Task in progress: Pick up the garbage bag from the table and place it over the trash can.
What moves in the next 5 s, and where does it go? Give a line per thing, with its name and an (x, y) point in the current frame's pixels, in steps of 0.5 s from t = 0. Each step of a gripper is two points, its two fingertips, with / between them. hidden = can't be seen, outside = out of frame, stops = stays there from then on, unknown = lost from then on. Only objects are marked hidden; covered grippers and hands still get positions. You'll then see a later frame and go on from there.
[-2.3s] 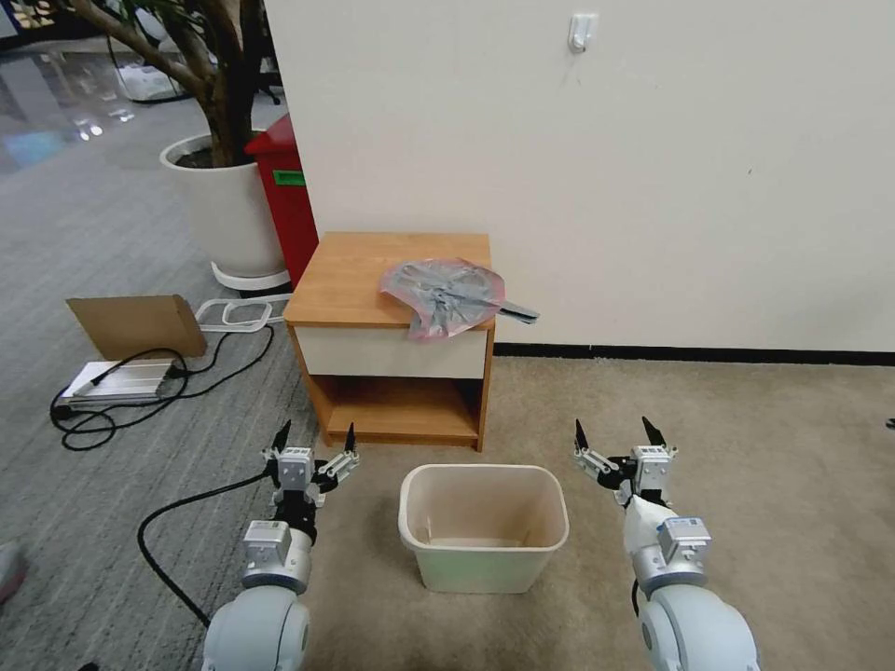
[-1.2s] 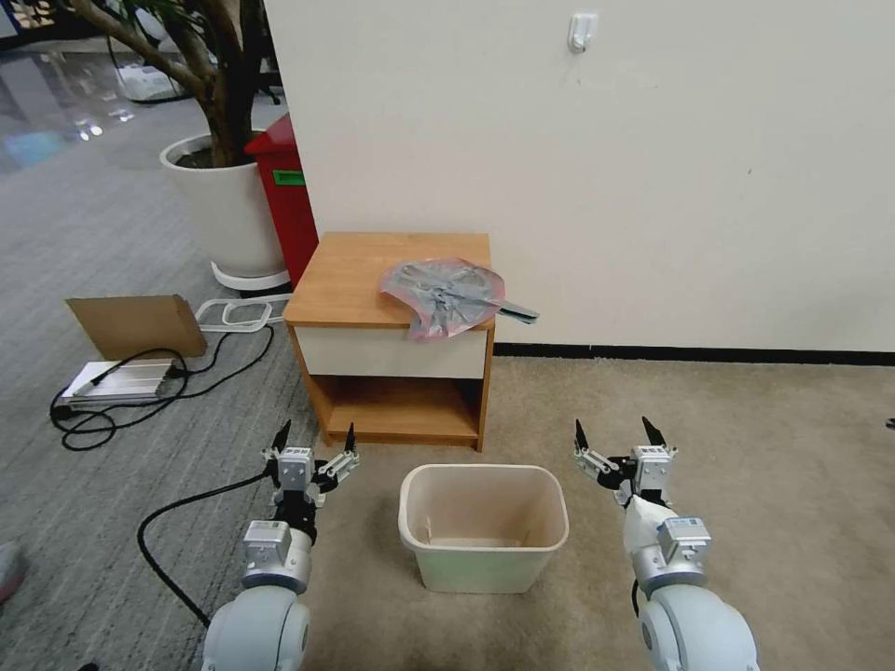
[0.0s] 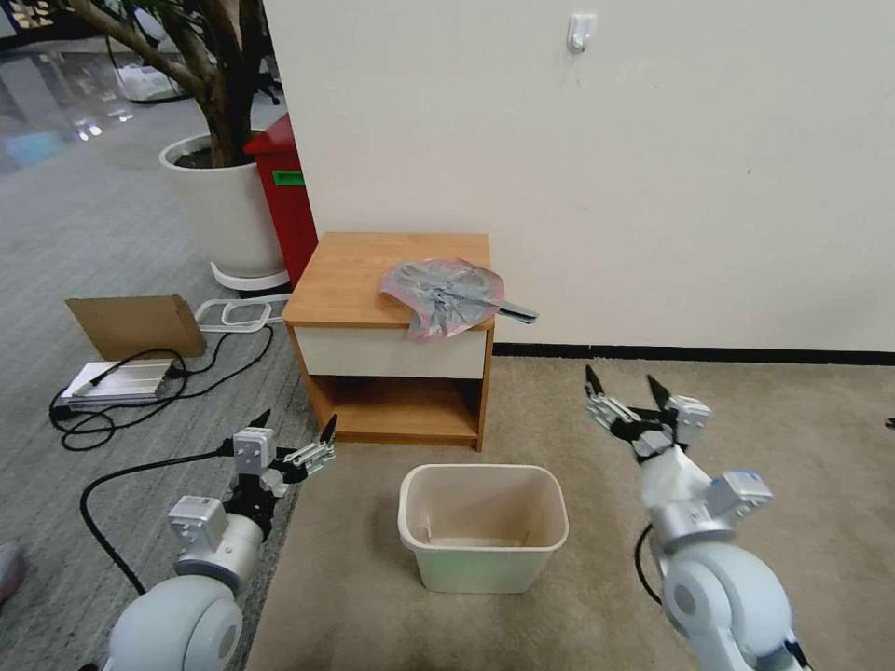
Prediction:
gray garbage bag with pink rim: (446, 298) (446, 298) (446, 298) (446, 298) (446, 298) (446, 298) (446, 299) (437, 363) (425, 443) (413, 508) (403, 510)
robot's left gripper: (271, 411)/(336, 415) (261, 407)/(327, 411) (253, 415)/(320, 417) (253, 422)/(319, 423) (252, 423)/(318, 424) (252, 424)/(318, 425) (252, 425)/(317, 425) (237, 417)/(304, 415) (218, 413)/(286, 409) (224, 417)/(291, 412) (227, 420)/(294, 414)
robot's right gripper: (645, 377)/(586, 367) (563, 357)/(522, 342) (522, 344)/(500, 311) (523, 320)/(507, 283) (521, 320)/(509, 292) (518, 303)/(515, 297) (518, 297)/(518, 297) (505, 343)/(505, 342) (506, 430)/(506, 430) (492, 476)/(492, 476) (481, 482)/(480, 482)

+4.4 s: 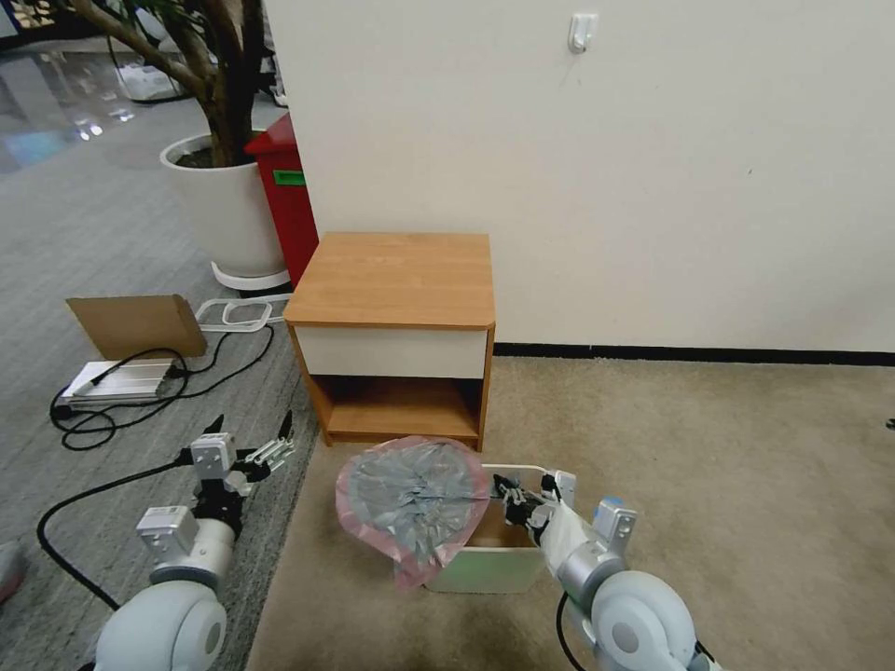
gray garbage bag with pink rim: (415, 507) (405, 509) (394, 511) (395, 510) (402, 507) (410, 506) (419, 508) (426, 508) (432, 508) (438, 507) (442, 501)
robot's left gripper: (224, 416)/(291, 411) (226, 419)/(292, 413) (234, 421)/(300, 416) (239, 422)/(305, 418) (260, 415)/(322, 407) (350, 434)/(400, 435) (356, 474)/(409, 472) (369, 474)/(421, 470) (372, 479)/(423, 475) (367, 487)/(417, 484) (385, 488)/(423, 485)
robot's right gripper: (497, 478)/(497, 478) (481, 479)/(481, 479) (493, 483)/(471, 478) (513, 485)/(466, 476) (517, 474)/(469, 463) (558, 418)/(509, 401) (568, 420)/(520, 400) (579, 419)/(530, 398) (581, 421)/(533, 400) (580, 423)/(532, 402) (591, 422)/(542, 400)

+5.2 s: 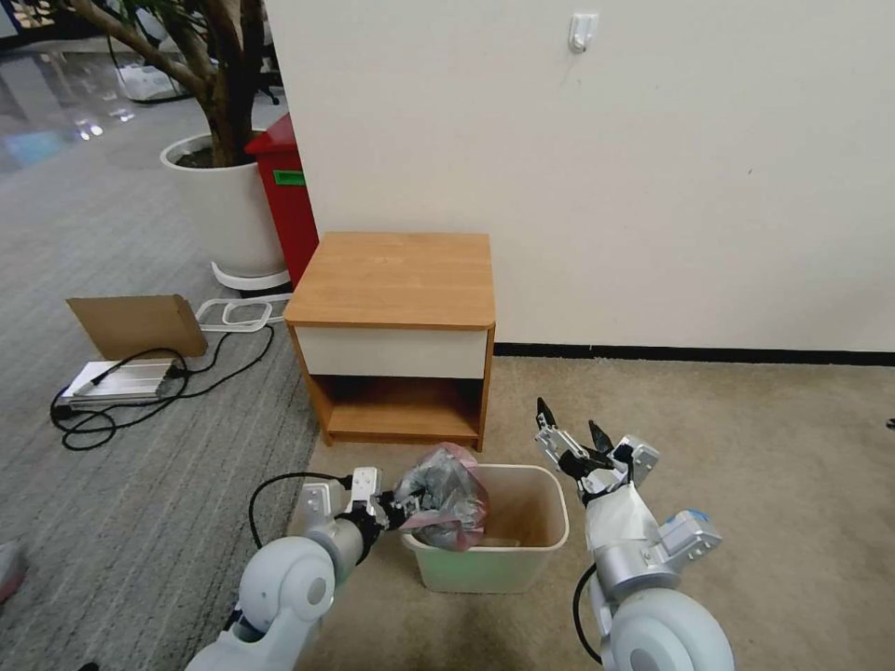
gray garbage bag with pink rim: (443, 499) (436, 507) (420, 476) (412, 458) (416, 460) (422, 466) (420, 463) (415, 458) (410, 455) stops
pale plastic trash can: (484, 527) (478, 532) (465, 493) (459, 477) (463, 481) (469, 489) (466, 486) (461, 480) (456, 475) stops
robot's left gripper: (399, 492)/(425, 490) (413, 498)/(416, 498) (397, 461)/(399, 461) (389, 439)/(392, 439) (394, 442)/(397, 443) (400, 447)/(402, 447) (399, 447)/(401, 447) (393, 440)/(395, 441) (384, 434)/(386, 434) stops
robot's right gripper: (590, 424)/(540, 402) (587, 422)/(537, 400) (550, 419)/(497, 411) (476, 458)/(423, 472) (469, 463)/(418, 471) (471, 453)/(421, 458) (463, 454)/(424, 458) (450, 455)/(439, 457) (444, 455)/(444, 455) (440, 447)/(440, 447) (441, 433)/(441, 433)

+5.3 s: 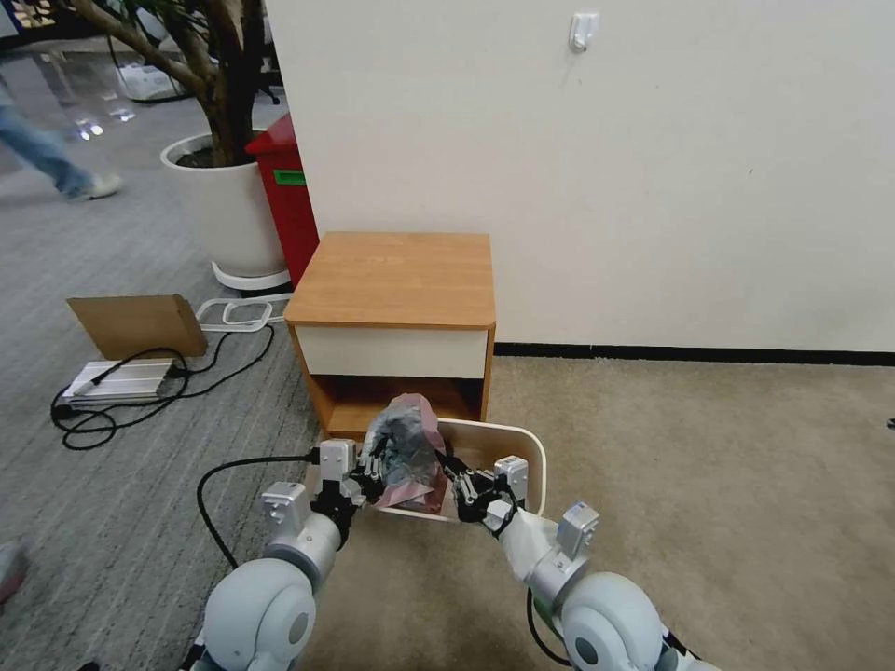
gray garbage bag with pink rim: (406, 453) (410, 455) (415, 458) (421, 465) (418, 464) (415, 464) (421, 468) (430, 468) (435, 463) (431, 454) (423, 441)
pale plastic trash can: (453, 471) (458, 473) (464, 474) (468, 485) (463, 484) (458, 482) (453, 484) (446, 479) (439, 470) (432, 459) (425, 446)
robot's left gripper: (384, 437)/(386, 437) (390, 439)/(393, 439) (392, 445)/(395, 446) (398, 449)/(400, 450) (394, 447)/(397, 447) (387, 442)/(390, 443) (386, 446)/(388, 447) (379, 433)/(381, 434) (373, 422)/(375, 423) (363, 414)/(366, 414) (350, 413)/(352, 413)
robot's right gripper: (439, 454)/(439, 454) (456, 445)/(437, 453) (462, 436)/(420, 462) (446, 443)/(415, 462) (438, 453)/(433, 456) (439, 446)/(439, 446) (443, 417)/(443, 417) (487, 404)/(486, 404) (520, 405)/(516, 407) (570, 406)/(541, 424) (546, 411)/(500, 417)

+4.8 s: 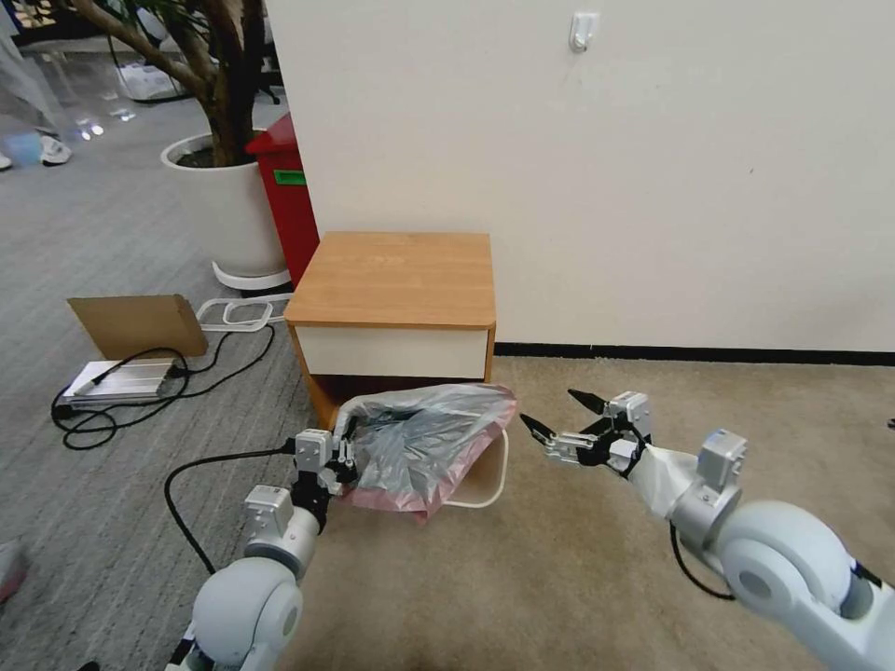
gray garbage bag with pink rim: (422, 446) (424, 431) (435, 439) (443, 446) (442, 447) (441, 446) (436, 439) (425, 432) (419, 420) (420, 417) (418, 413)
pale plastic trash can: (424, 450) (427, 438) (435, 446) (442, 453) (442, 454) (441, 453) (436, 445) (421, 435) (411, 423) stops
robot's left gripper: (352, 415)/(355, 415) (357, 408)/(359, 408) (363, 410)/(365, 410) (374, 418)/(376, 418) (378, 424)/(380, 424) (371, 417)/(373, 417) (368, 413)/(370, 413) (350, 403)/(352, 403) (336, 395)/(339, 394) stops
robot's right gripper: (568, 393)/(520, 414) (499, 458)/(454, 460) (492, 470)/(445, 472) (468, 471)/(424, 470) (457, 466)/(421, 464) (447, 460)/(434, 460) (439, 460)/(438, 460) (450, 457)/(450, 457) (476, 451)/(476, 451) (496, 452)/(485, 454) (510, 447)/(471, 455)

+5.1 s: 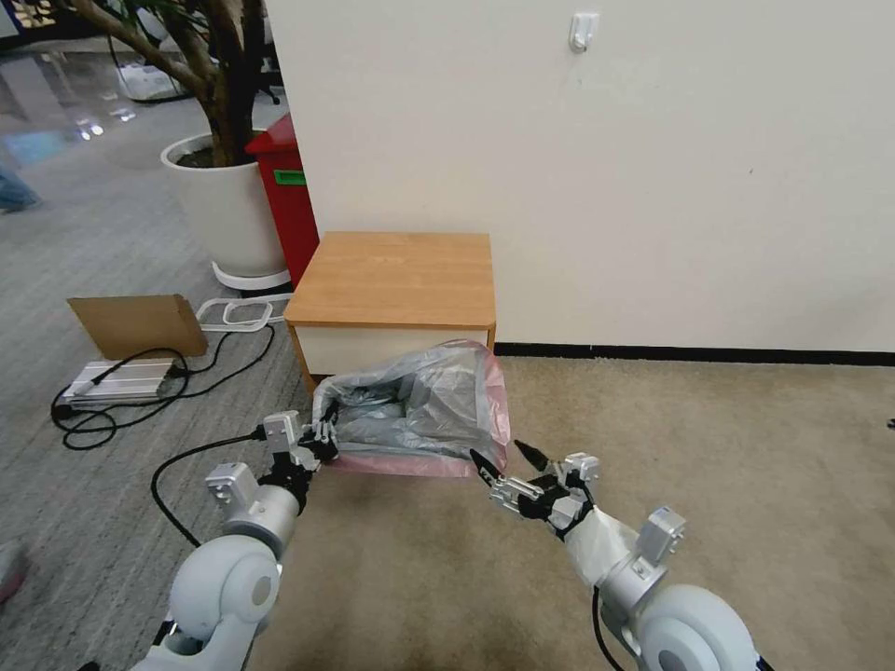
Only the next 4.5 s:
robot's left gripper: (335, 400)/(337, 400) (337, 407)/(339, 406) (343, 412)/(345, 411) (343, 414)/(345, 414) (348, 419)/(350, 418) (347, 416)/(349, 416) (345, 418)/(347, 417) (345, 416)/(346, 415) (347, 419)/(349, 419) (352, 420)/(354, 419)
robot's right gripper: (516, 445)/(474, 454) (519, 420)/(473, 426) (504, 413)/(477, 416) (496, 411)/(492, 411) (505, 400)/(504, 400) (505, 409)/(495, 410) (511, 405)/(485, 409) (499, 407)/(496, 407) (499, 403)/(499, 403) (517, 396)/(517, 396)

